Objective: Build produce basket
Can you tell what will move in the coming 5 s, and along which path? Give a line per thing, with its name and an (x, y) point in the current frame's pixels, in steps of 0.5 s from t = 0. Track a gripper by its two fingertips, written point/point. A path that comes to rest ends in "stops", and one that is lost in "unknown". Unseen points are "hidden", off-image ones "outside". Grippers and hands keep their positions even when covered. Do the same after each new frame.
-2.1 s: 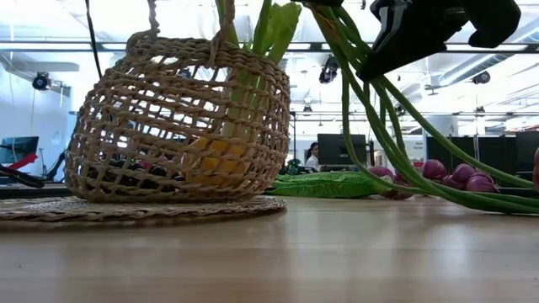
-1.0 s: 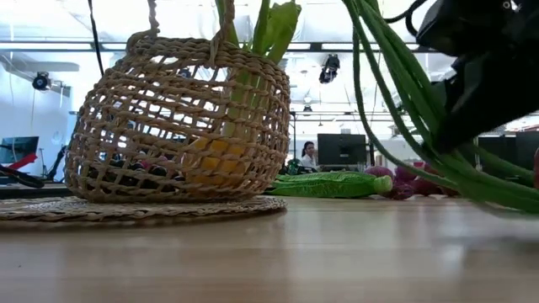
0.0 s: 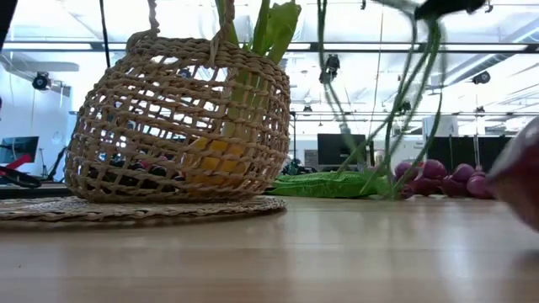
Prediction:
bundle of long green beans: (392, 84) (370, 84) (375, 88) (377, 88) (402, 84) (390, 72) (357, 42) (317, 19) (291, 38) (266, 56) (244, 71)
right gripper: (415, 16)/(419, 10) (395, 25)/(406, 6) (362, 28)/(377, 2) (337, 2)/(359, 0) (364, 0)/(382, 0) (324, 0)/(344, 0) outside outside outside outside (202, 68)/(211, 68)

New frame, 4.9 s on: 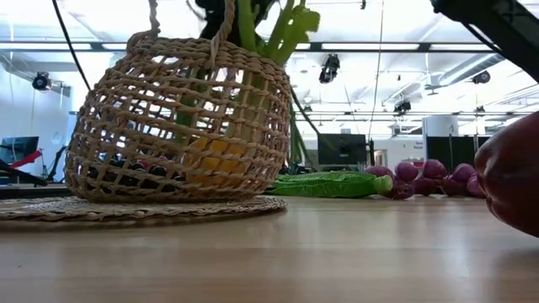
bundle of long green beans: (244, 72) (245, 66) (246, 64) (248, 67) (248, 67) (246, 64) (245, 61) (244, 59) (241, 106) (240, 125) (238, 128)
left gripper: outside outside outside (221, 13)/(200, 21) (227, 38)/(206, 44) (214, 52)/(197, 57) (200, 66)/(187, 70) (191, 74)/(179, 77) (192, 83)/(174, 87) (214, 17)/(196, 20) outside
right gripper: (200, 72)/(209, 72) (214, 48)/(224, 48) (221, 35)/(232, 35) (223, 35)/(234, 35) (223, 38)/(234, 38) (238, 40)/(243, 37) (252, 42)/(252, 36) (268, 29)/(271, 23) outside (345, 35)/(344, 13) (369, 115)/(374, 104)

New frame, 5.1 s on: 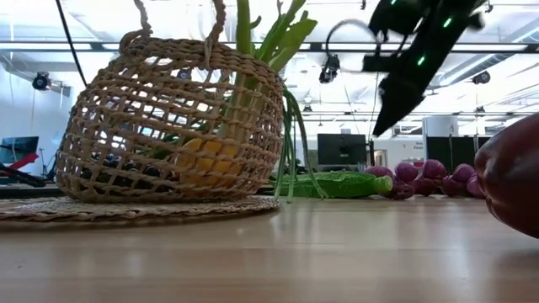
corn in green husk: (328, 184) (335, 183) (341, 182) (354, 136) (378, 63) (417, 10) (410, 11) (385, 18) (360, 24) (351, 29) (328, 8)
right gripper: (375, 136)/(382, 126) (360, 158)/(366, 149) (346, 180)/(351, 173) (350, 141)/(356, 133) (372, 62)/(376, 54) (412, 0)/(394, 0) (405, 1)/(385, 1) (388, 8)/(370, 5) (371, 14)/(355, 9) (366, 19)/(352, 12) (358, 0)/(345, 0)

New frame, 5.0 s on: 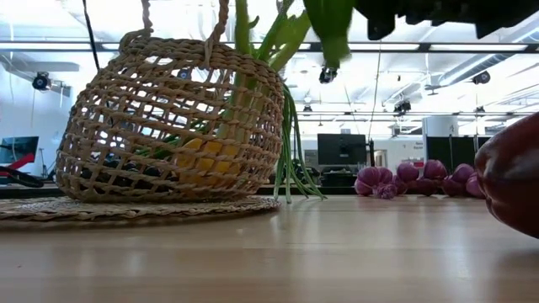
corn in green husk: (328, 8) hidden hidden (179, 116) (183, 124) stops
left gripper: outside outside outside (215, 99)/(202, 94) (226, 70)/(205, 66) (229, 26)/(213, 21) outside outside (467, 19)/(419, 64) (537, 147)/(470, 162) (537, 164)/(480, 175)
right gripper: (358, 0)/(345, 0) (421, 0)/(413, 19) (421, 3)/(418, 12) (420, 5)/(424, 6) (420, 6)/(425, 4) (403, 61)/(412, 60) (406, 104)/(404, 100) (493, 118)/(465, 91) outside outside outside

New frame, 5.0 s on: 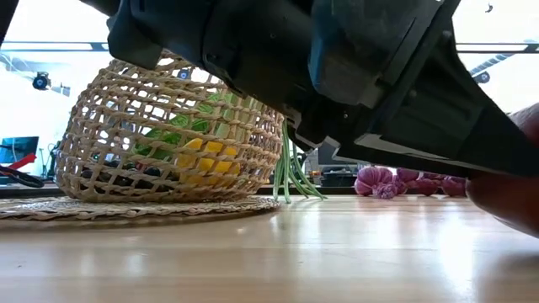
bundle of long green beans: (237, 130) (237, 130) (237, 130) (237, 130) (237, 130) (237, 130) (237, 130) (238, 132) (238, 143) stops
corn in green husk: (184, 126) (184, 126) (184, 126) (184, 126) (184, 126) (184, 126) (184, 126) (180, 130) (164, 142) (165, 138) (166, 135)
dark red apple: (529, 173) (492, 173) (474, 171) (472, 173) (473, 177) (470, 128) hidden (198, 25) (169, 113) (158, 128) (147, 144)
woven basket: (171, 120) (171, 120) (171, 120) (171, 120) (171, 120) (171, 120) (171, 120) (169, 121) (161, 124) (158, 124) (155, 124)
left gripper: (537, 164)/(480, 175) (459, 62)/(422, 90) (423, 28)/(391, 60) (443, 82)/(401, 100) (456, 125)/(408, 136) outside outside outside outside outside outside
right gripper: outside outside outside outside outside outside outside outside (205, 99)/(187, 83) (269, 71)/(257, 58) (334, 42)/(327, 34)

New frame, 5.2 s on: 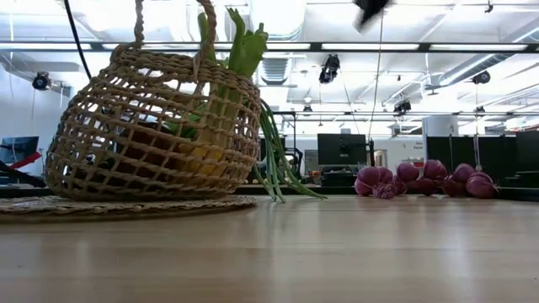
string of purple garlic: (425, 180) (425, 180) (425, 180) (414, 177) (358, 160) (287, 60) (213, 30) (179, 44) (168, 48) (168, 77) (173, 105)
left gripper: outside (202, 22)/(199, 49) (164, 54)/(165, 76) (144, 25)/(151, 46) (141, 0)/(139, 8) outside outside outside outside outside outside
right gripper: (360, 30)/(355, 24) (403, 141)/(402, 134) (384, 190)/(388, 186) (384, 185)/(388, 182) (361, 120)/(366, 118) outside outside (206, 4)/(211, 4) (211, 9)/(215, 10) (235, 55)/(238, 51) (257, 99)/(259, 91)

